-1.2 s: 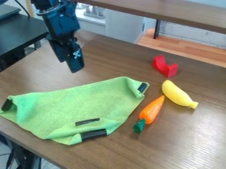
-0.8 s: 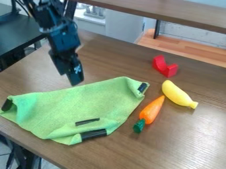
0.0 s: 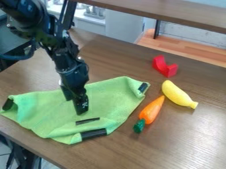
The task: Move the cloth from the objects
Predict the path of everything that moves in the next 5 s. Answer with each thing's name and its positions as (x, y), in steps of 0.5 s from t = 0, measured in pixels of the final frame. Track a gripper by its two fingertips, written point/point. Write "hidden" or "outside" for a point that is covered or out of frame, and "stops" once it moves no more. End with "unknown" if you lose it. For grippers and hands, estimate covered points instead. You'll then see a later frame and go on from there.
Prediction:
green cloth: (77, 109) (86, 91) (90, 75) (86, 82) (78, 101) (76, 103) (85, 86) (90, 75) (86, 83) (82, 94) (83, 101)
black robot gripper: (70, 100)/(82, 114) (79, 83)/(91, 94) (84, 70)/(98, 78) (80, 76)/(93, 85) (72, 93)/(85, 103) (69, 93)/(82, 103) (78, 76)/(91, 84) (84, 66)/(97, 72) (80, 73)/(94, 80) (76, 83)/(91, 91) (76, 89)/(93, 96)

